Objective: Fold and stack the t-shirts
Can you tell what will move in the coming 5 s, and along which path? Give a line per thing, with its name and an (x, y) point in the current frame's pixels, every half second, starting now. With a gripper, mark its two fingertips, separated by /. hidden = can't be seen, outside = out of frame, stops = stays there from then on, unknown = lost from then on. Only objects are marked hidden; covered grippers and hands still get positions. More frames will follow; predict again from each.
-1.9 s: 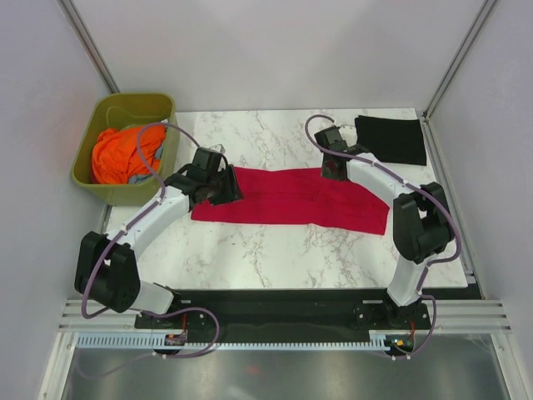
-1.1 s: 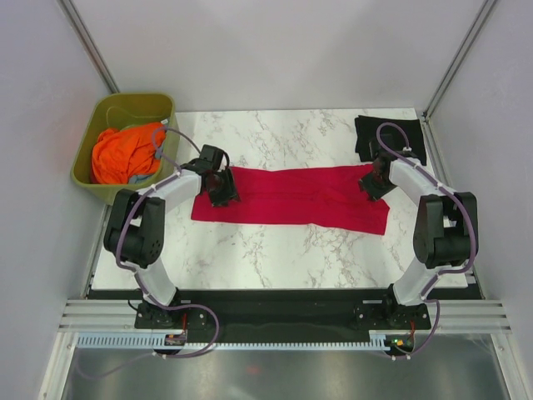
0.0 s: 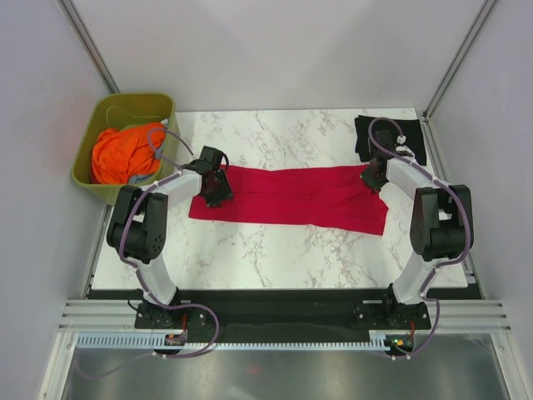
robot's left gripper: (220, 205)/(231, 200) (220, 205)/(230, 200) (219, 204)/(231, 199) (237, 194)/(248, 190) (295, 176)/(301, 176) (326, 191)/(332, 192) (326, 187)/(332, 188) (330, 190)/(330, 190) (332, 183)/(332, 183) (325, 183)/(325, 183) (324, 182)/(324, 182)
robot's right gripper: (369, 186)/(369, 186) (359, 179)/(359, 179) (365, 179)/(371, 183) (374, 220)/(379, 223) (378, 203)/(384, 207) (367, 189)/(373, 193) (365, 186)/(371, 190) (364, 184)/(370, 188) (361, 178)/(368, 181) (363, 178)/(370, 180) (359, 177)/(364, 179)

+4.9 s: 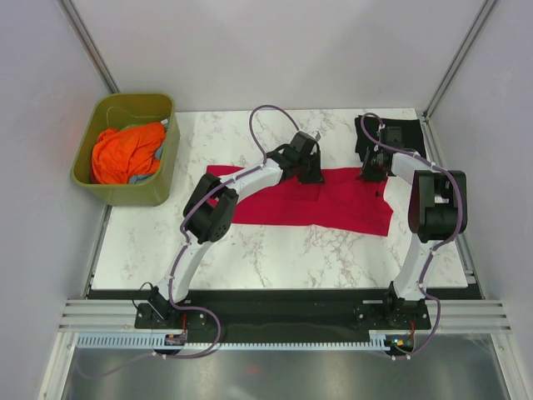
robot's left gripper: (324, 182)/(324, 182) (324, 183)/(324, 183) (323, 185)/(323, 185) (321, 187)/(321, 187) (321, 188)/(321, 188) (321, 188)/(321, 188) (321, 188)/(321, 188) (318, 190)/(318, 190) (313, 189)/(313, 189) (305, 187)/(311, 186) (272, 198)/(278, 197)
robot's right gripper: (360, 178)/(365, 180) (362, 178)/(362, 178) (367, 170)/(367, 170) (365, 170)/(365, 170) (364, 172)/(366, 172) (366, 173)/(366, 173) (359, 171)/(359, 171) (358, 164)/(358, 164) (357, 159)/(357, 159) (359, 168)/(360, 168) (369, 213)/(369, 213)

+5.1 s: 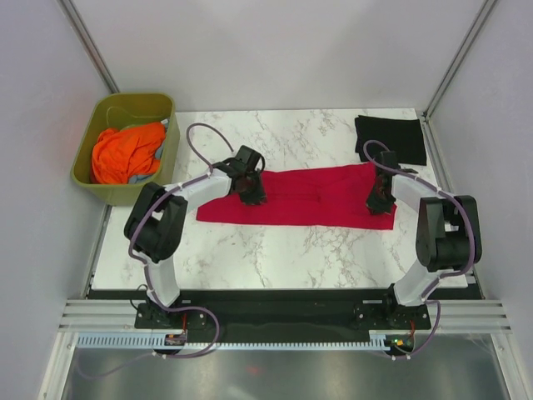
red t-shirt: (300, 198) (301, 198) (292, 205) (275, 219) (266, 213) (264, 196) (265, 196) (271, 200) (280, 212) (281, 210) (285, 204)
robot's left gripper: (260, 203)/(266, 201) (244, 173)/(247, 172) (224, 197)/(225, 196) (186, 212)/(190, 210) (208, 183)/(213, 181) (217, 182)/(224, 179) (244, 226)/(250, 225) (255, 243)/(261, 241) (267, 263)/(274, 261) (274, 224)/(284, 222) (232, 225)/(244, 223)
robot's right gripper: (374, 213)/(374, 213) (380, 194)/(381, 195) (374, 186)/(377, 187) (349, 197)/(352, 199) (332, 185)/(335, 186) (312, 140)/(315, 141) (319, 138)/(327, 142) (331, 159)/(339, 164) (336, 146)/(342, 150) (333, 136)/(333, 136) (335, 134)/(343, 140)

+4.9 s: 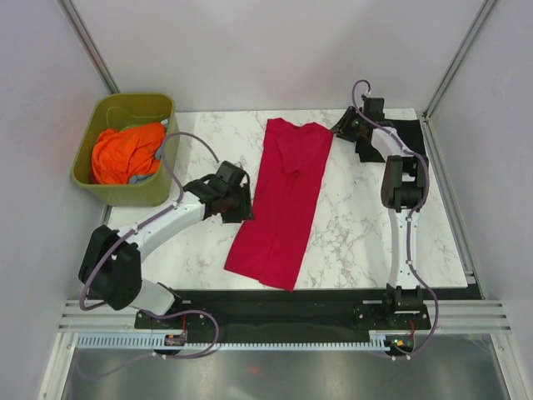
robot's left gripper: (241, 219)/(254, 217) (237, 250)/(246, 248) (251, 259)/(263, 257) (244, 220)/(255, 217) (248, 206)/(257, 203) (256, 176)/(264, 173) (270, 142)/(277, 139) (272, 152)/(280, 149) (280, 147)/(280, 147) (281, 133)/(281, 133) (273, 137)/(273, 137)
robot's right gripper: (332, 131)/(338, 135) (335, 164)/(345, 170) (320, 214)/(328, 217) (318, 244)/(327, 247) (319, 258)/(320, 258) (322, 250)/(322, 250) (335, 239)/(338, 239) (319, 178)/(325, 179) (317, 144)/(323, 147) (317, 134)/(324, 136) (318, 131)/(324, 134)

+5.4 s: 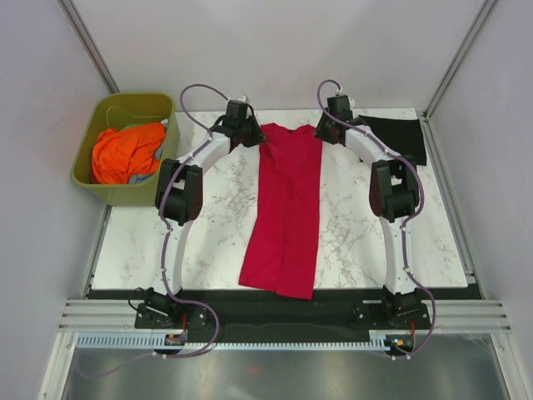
robot's left gripper: (265, 140)/(266, 140) (258, 160)/(263, 157) (269, 162)/(274, 159) (274, 167)/(279, 164) (280, 168)/(280, 168) (276, 168)/(276, 168) (269, 174)/(273, 172) (255, 167)/(261, 165) (244, 187)/(250, 184) (241, 208)/(248, 204) (246, 191)/(251, 187)
robot's right gripper: (317, 135)/(324, 138) (318, 148)/(325, 151) (320, 150)/(327, 153) (320, 151)/(327, 153) (321, 152)/(328, 155) (321, 153)/(328, 156) (321, 154)/(328, 157) (320, 148)/(325, 150) (319, 136)/(319, 136) (321, 132)/(326, 134) (321, 134)/(328, 138)

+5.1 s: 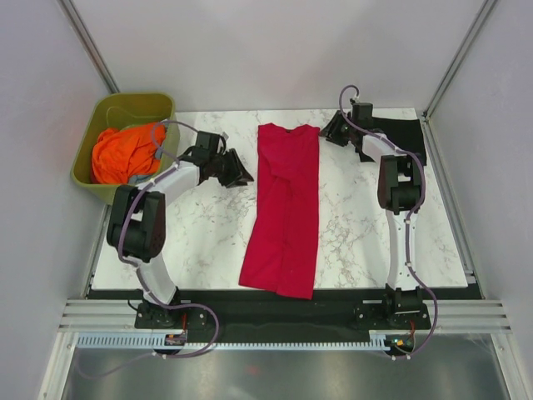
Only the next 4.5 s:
red t-shirt: (285, 211) (285, 211) (286, 203) stops
robot's left gripper: (247, 183)/(253, 179) (267, 151)/(271, 148) (270, 150)/(273, 148) (262, 145)/(268, 141) (241, 200)/(248, 198) (246, 241)/(254, 240) (245, 253)/(251, 253) (248, 255)/(253, 254) (251, 258)/(251, 258) (251, 258)/(251, 258)
robot's right gripper: (320, 135)/(328, 138) (317, 133)/(322, 136) (316, 129)/(316, 129) (321, 127)/(325, 130) (321, 167)/(328, 171) (314, 249)/(321, 250) (309, 269)/(315, 270) (314, 273)/(319, 273) (322, 273)/(322, 273) (326, 273)/(326, 273)

